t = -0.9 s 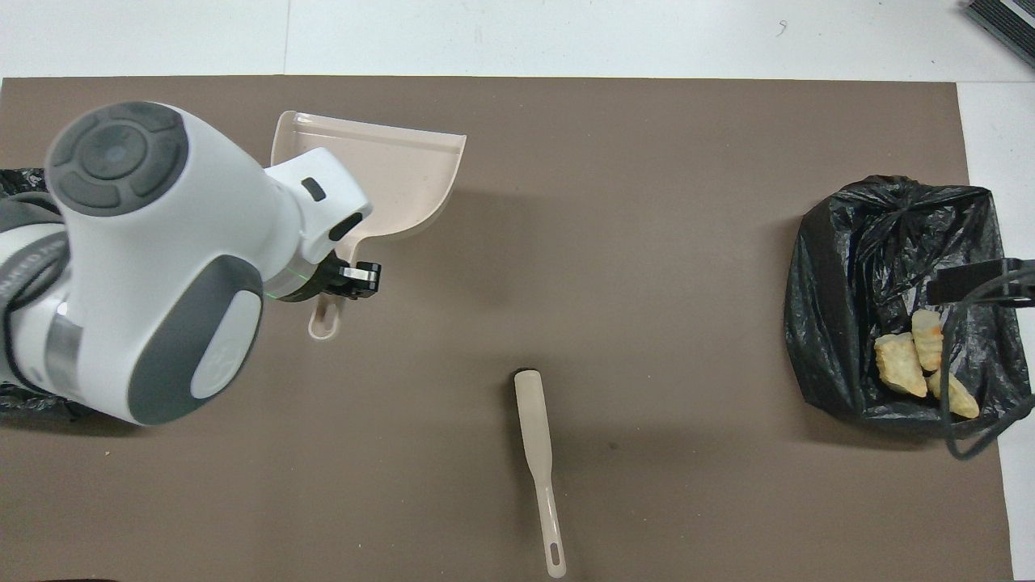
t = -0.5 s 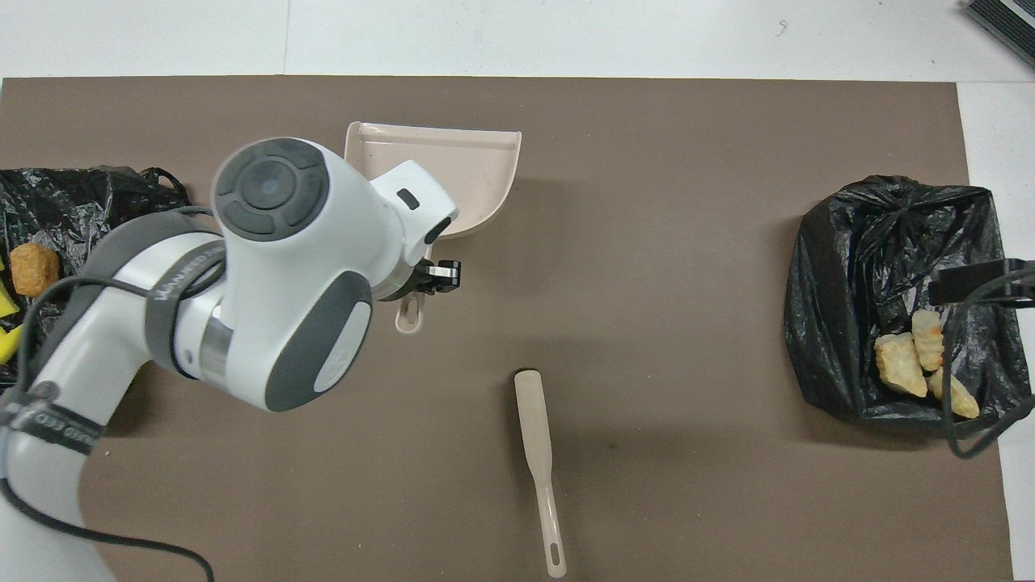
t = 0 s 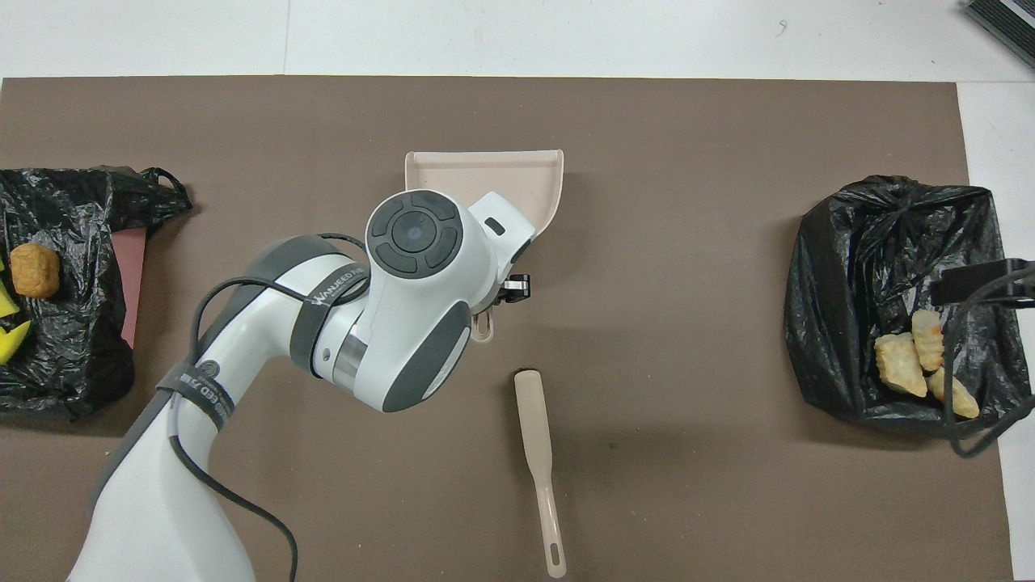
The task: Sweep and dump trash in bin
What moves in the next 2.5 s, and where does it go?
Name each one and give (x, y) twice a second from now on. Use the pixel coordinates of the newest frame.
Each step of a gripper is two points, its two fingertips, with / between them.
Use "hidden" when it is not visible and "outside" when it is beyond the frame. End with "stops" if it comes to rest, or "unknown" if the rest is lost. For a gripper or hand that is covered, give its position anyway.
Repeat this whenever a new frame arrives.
beige dustpan: (484, 217) (519, 241) stops
robot's left gripper: (495, 296)/(473, 297) (536, 315)/(504, 316) (499, 273)/(434, 282) (358, 228)/(288, 233) (232, 229)/(157, 226) (128, 256)/(47, 250)

